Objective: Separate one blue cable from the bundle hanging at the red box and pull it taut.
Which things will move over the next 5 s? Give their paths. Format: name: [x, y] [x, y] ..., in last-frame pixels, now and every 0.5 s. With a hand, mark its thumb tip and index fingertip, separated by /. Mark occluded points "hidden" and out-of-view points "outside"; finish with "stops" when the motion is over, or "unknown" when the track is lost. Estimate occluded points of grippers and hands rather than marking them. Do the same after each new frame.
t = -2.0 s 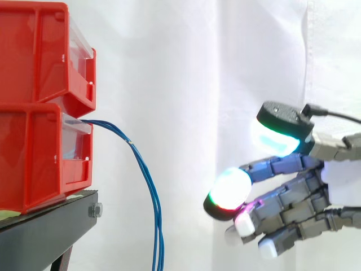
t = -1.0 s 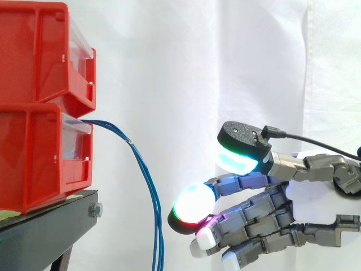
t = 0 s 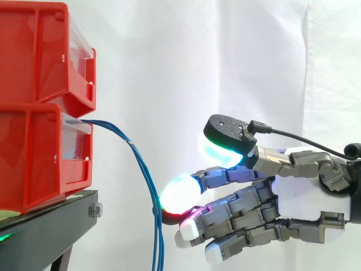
blue cable with yellow tag: [148, 174] [148, 174] [148, 174] [148, 174] [149, 174] [149, 174] [150, 173] [152, 173] [153, 172] [154, 172] [157, 169]
plain blue cable: [145, 175] [145, 175] [145, 175] [145, 175] [146, 175] [147, 175] [148, 174] [149, 173] [151, 173] [152, 172] [155, 170]
plain blue cable: [149, 174] [149, 174] [149, 174] [149, 174] [150, 174] [150, 173] [151, 172] [152, 172] [154, 171] [155, 171] [157, 168]
five-fingered robot hand: [202, 146]/[165, 202] [178, 164]/[139, 225] [165, 143]/[122, 205] [161, 128]/[112, 200] [158, 128]/[104, 202] [154, 126]/[98, 199] [150, 127]/[100, 190] [146, 133]/[106, 180] [143, 139]/[111, 171] [141, 139]/[111, 170] [140, 130]/[111, 163]

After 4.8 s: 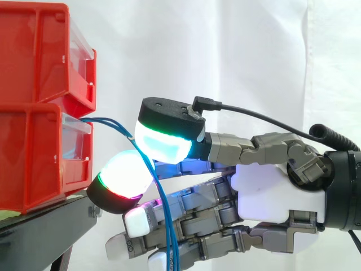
blue cable with yellow tag: [155, 172] [160, 165] [162, 159] [163, 159] [164, 159] [165, 159] [166, 160] [167, 160] [174, 160] [179, 160] [187, 146]
plain blue cable: [152, 172] [158, 167] [161, 161] [159, 164] [156, 166] [156, 168] [157, 169] [158, 169] [166, 168] [170, 169] [179, 154]
plain blue cable: [155, 171] [160, 164] [164, 159] [164, 159] [165, 159] [166, 159] [167, 159] [168, 159] [175, 160] [180, 160] [188, 145]
five-fingered robot hand: [140, 140]/[112, 169] [140, 116]/[111, 154] [136, 117]/[113, 143] [139, 115]/[116, 147] [142, 114]/[120, 150] [143, 114]/[122, 152] [142, 117]/[122, 152] [141, 119]/[123, 152] [142, 123]/[128, 154] [148, 127]/[136, 155] [162, 126]/[149, 142]

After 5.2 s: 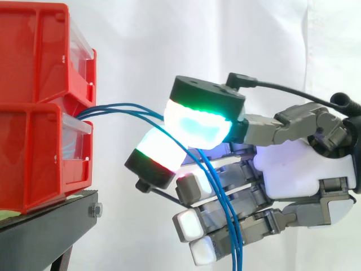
blue cable with yellow tag: [191, 139] [198, 136] [199, 138] [200, 138] [199, 137] [199, 140] [200, 142] [198, 149] [197, 153] [215, 132] [219, 128]
plain blue cable: [183, 147] [191, 139] [192, 141] [193, 143] [192, 144] [193, 145] [193, 147] [194, 151] [195, 152] [210, 134] [213, 131]
plain blue cable: [191, 138] [199, 134] [199, 137] [200, 136] [200, 135] [200, 138] [201, 141] [198, 148] [197, 152] [216, 130] [219, 125]
five-fingered robot hand: [168, 124]/[154, 135] [180, 103]/[161, 129] [173, 110]/[162, 132] [178, 118]/[165, 133] [181, 126]/[166, 135] [180, 121]/[169, 138] [178, 117]/[171, 142] [185, 128]/[174, 153] [188, 139]/[175, 157] [202, 115]/[188, 128] [203, 104]/[190, 123]

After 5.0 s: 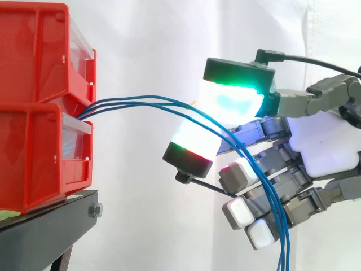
blue cable with yellow tag: [219, 128] [224, 125] [224, 125] [229, 122] [232, 112] [235, 107] [235, 106] [235, 104] [237, 104] [240, 104] [244, 107]
plain blue cable: [213, 131] [219, 128] [219, 127] [223, 120] [199, 158] [192, 167] [188, 170] [188, 171] [193, 172] [197, 172] [201, 175]
plain blue cable: [219, 125] [225, 121] [226, 120] [230, 119] [232, 110] [233, 104] [233, 102] [233, 101] [235, 102] [238, 102] [243, 104]
five-fingered robot hand: [203, 104]/[190, 123] [203, 103]/[199, 118] [204, 103]/[200, 118] [204, 103]/[200, 118] [211, 95]/[208, 110] [229, 98]/[213, 105] [230, 88]/[214, 104] [219, 88]/[214, 103] [219, 87]/[214, 102] [215, 86]/[214, 102] [219, 89]/[214, 102]

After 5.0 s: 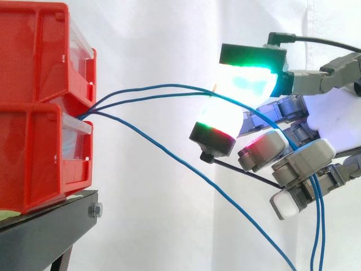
blue cable with yellow tag: [244, 107] [256, 107] [251, 109] [244, 108] [244, 109] [243, 112] [241, 115] [240, 117] [241, 117] [238, 122] [238, 134]
plain blue cable: [201, 175] [214, 167] [211, 172] [176, 174] [154, 174] [162, 173] [161, 173] [160, 173] stops
plain blue cable: [243, 104] [254, 102] [248, 106] [238, 113] [239, 113] [239, 111] [237, 114] [234, 120] [235, 121] [230, 128] [239, 135]
five-fingered robot hand: [219, 89]/[214, 102] [222, 84]/[214, 104] [221, 92]/[215, 105] [230, 97]/[215, 106] [223, 87]/[216, 106] [215, 97]/[218, 110] [215, 86]/[218, 113] [218, 106]/[222, 119] [219, 106]/[223, 119] [219, 99]/[225, 126] [224, 116]/[229, 143]

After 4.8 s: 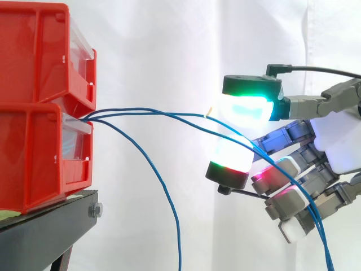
blue cable with yellow tag: [236, 132] [240, 137] [243, 125] [242, 116] [237, 114] [238, 116] [240, 117] [243, 117] [248, 118] [255, 118] [259, 117]
plain blue cable: [158, 174] [158, 174] [158, 174] [158, 174] [158, 175] [156, 176] [149, 177] stops
plain blue cable: [233, 139] [249, 129] [241, 112] [226, 120] [192, 158] [159, 174] [151, 173] stops
five-fingered robot hand: [224, 115]/[228, 141] [225, 117]/[230, 146] [229, 105]/[235, 133] [232, 99]/[238, 125] [232, 100]/[236, 126] [232, 100]/[236, 127] [232, 100]/[237, 128] [233, 106]/[238, 126] [234, 111]/[240, 124] [236, 110]/[241, 123] [236, 108]/[242, 123]

